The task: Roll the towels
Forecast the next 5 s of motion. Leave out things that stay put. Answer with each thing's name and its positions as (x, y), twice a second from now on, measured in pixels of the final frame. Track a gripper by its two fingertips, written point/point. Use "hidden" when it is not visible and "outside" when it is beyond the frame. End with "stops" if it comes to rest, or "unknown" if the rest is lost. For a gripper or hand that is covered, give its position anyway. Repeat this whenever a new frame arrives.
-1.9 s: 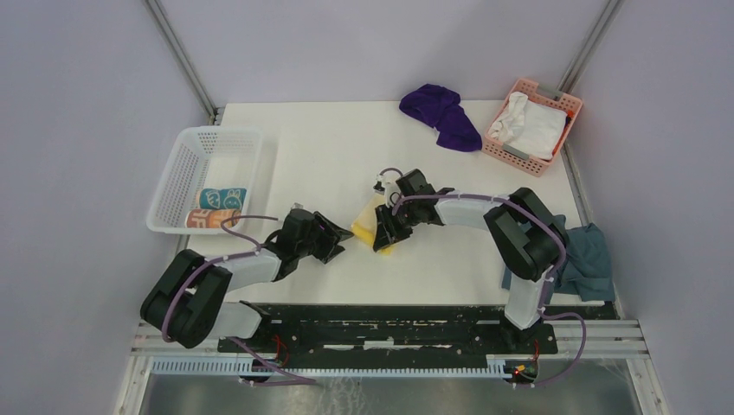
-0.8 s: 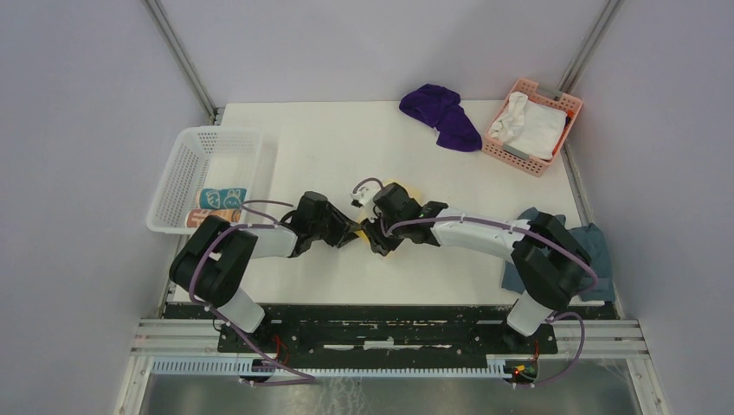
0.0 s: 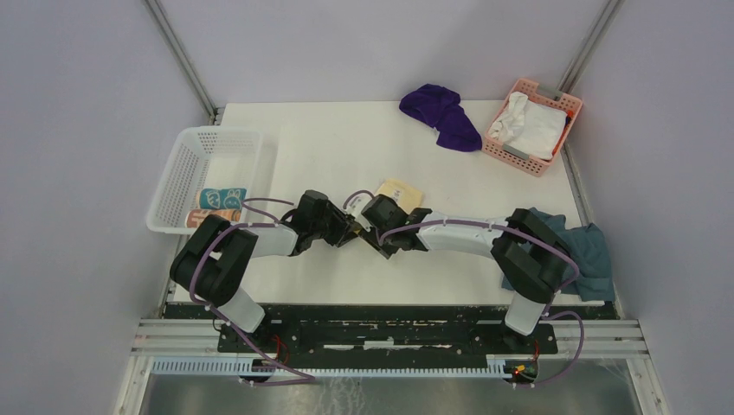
yellow towel: (388, 210) (388, 210) (384, 208) (383, 205) (368, 225) stops
robot's left gripper: (356, 234)/(361, 227) (356, 234)/(361, 227) (356, 234)/(361, 226) (340, 236)/(350, 223) (326, 252)/(338, 236) (335, 246)/(347, 231) (338, 243)/(348, 231) (341, 239)/(343, 237) stops
robot's right gripper: (381, 248)/(388, 239) (376, 246)/(382, 238) (376, 244)/(382, 235) (374, 237)/(374, 237) (365, 251)/(365, 251) (367, 253)/(367, 253) (369, 252)/(369, 252) (368, 245)/(368, 245) (364, 246)/(375, 234) (363, 260)/(370, 244) (367, 254)/(367, 254)

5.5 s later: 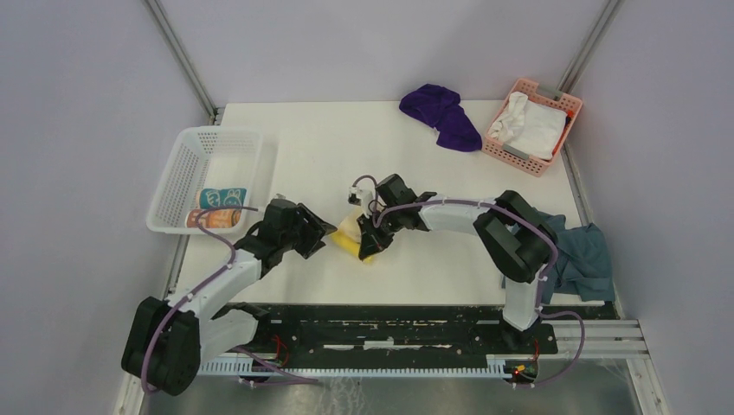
yellow towel: (358, 235) (359, 232) (362, 230) (365, 230) (371, 231) (377, 233) (380, 235) (385, 235) (388, 236) (373, 236) (373, 232)
robot's left gripper: (324, 242)/(335, 228) (327, 255)/(337, 240) (337, 247)/(345, 234) (346, 239)/(351, 231) (350, 236)/(354, 227) (351, 236)/(356, 227) (344, 247)/(350, 235) (349, 247)/(356, 235) (363, 237)/(367, 229) (357, 237)/(357, 237) (345, 241)/(345, 241)
robot's right gripper: (360, 256)/(360, 256) (362, 253)/(362, 253) (364, 253)/(364, 253) (366, 249)/(371, 249) (369, 243)/(381, 232) (365, 244)/(374, 236) (358, 248)/(358, 248) (372, 252)/(372, 252) (374, 252)/(374, 252) (376, 255)/(383, 253) (361, 266)/(368, 253)

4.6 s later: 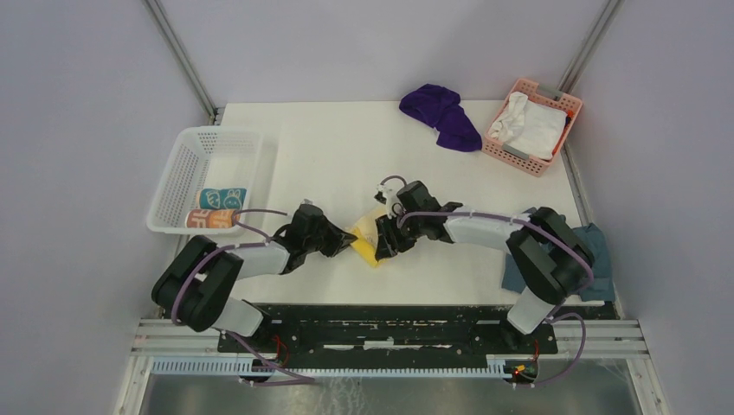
robot's left gripper: (354, 238)/(354, 238) (345, 242)/(345, 242) (343, 243)/(343, 243) (335, 247)/(341, 239) (327, 253)/(337, 237) (339, 251)/(348, 236) (353, 241)/(356, 236) (351, 240)/(354, 235) (350, 241)/(353, 236) (340, 249)/(346, 241) (327, 248)/(336, 233)
robot's right gripper: (376, 257)/(384, 252) (359, 266)/(367, 253) (360, 263)/(367, 250) (365, 256)/(365, 256) (369, 256)/(369, 256) (373, 256)/(373, 256) (375, 253)/(378, 253) (372, 252)/(381, 241) (370, 263)/(377, 250) (371, 256)/(372, 255) (365, 259)/(365, 259)

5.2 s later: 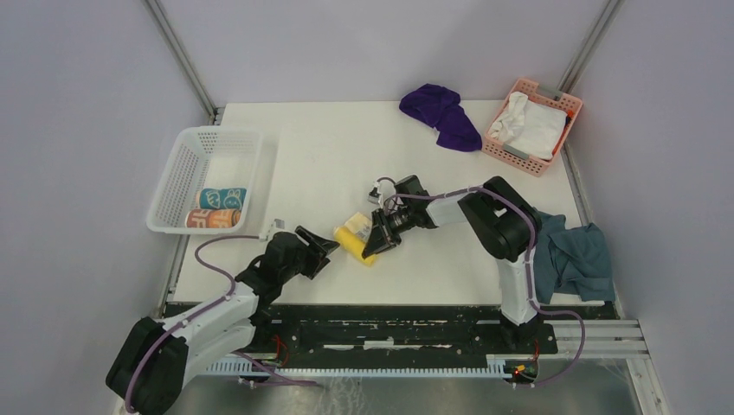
robot's left gripper: (328, 257)/(337, 243) (341, 250)/(350, 236) (353, 243)/(359, 234) (353, 242)/(359, 233) (353, 242)/(360, 233) (348, 245)/(356, 231) (337, 253)/(345, 237) (344, 250)/(350, 238) (345, 248)/(350, 237) (344, 249)/(349, 237) (340, 251)/(347, 236)
robot's right gripper: (365, 256)/(365, 256) (368, 255)/(368, 255) (372, 251)/(375, 251) (367, 252)/(379, 238) (366, 257)/(375, 242) (367, 246)/(369, 244) (362, 255)/(363, 254) (365, 254)/(367, 255) (373, 247)/(385, 238) (367, 263)/(376, 244) (366, 254)/(367, 251)

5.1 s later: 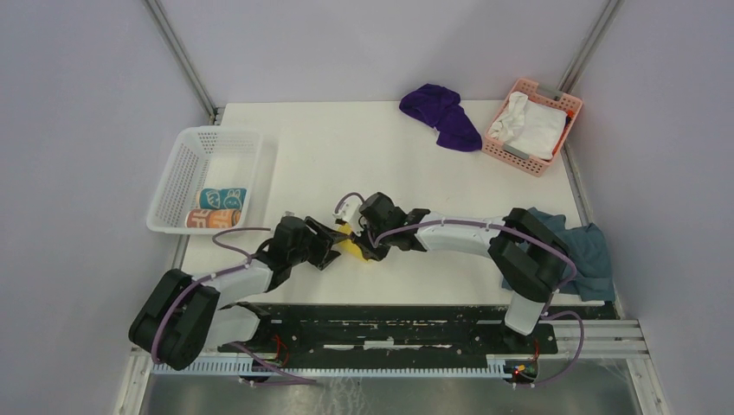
yellow towel: (353, 244) (349, 245) (339, 229) (330, 213) (284, 178) (223, 141) (226, 172) (226, 184) stops
robot's left gripper: (339, 252)/(347, 236) (342, 253)/(349, 238) (346, 251)/(351, 240) (339, 237)/(343, 228) (284, 168)/(285, 158) (226, 146)/(226, 136) (235, 181)/(236, 172) (233, 196)/(235, 186) (231, 199)/(236, 185) (230, 199)/(235, 182) (223, 194)/(229, 174)
robot's right gripper: (365, 254)/(366, 252) (357, 256)/(359, 254) (354, 256)/(355, 254) (359, 255)/(369, 242) (386, 245)/(408, 227) (394, 241)/(417, 224) (395, 242)/(418, 225) (396, 240)/(420, 222) stops

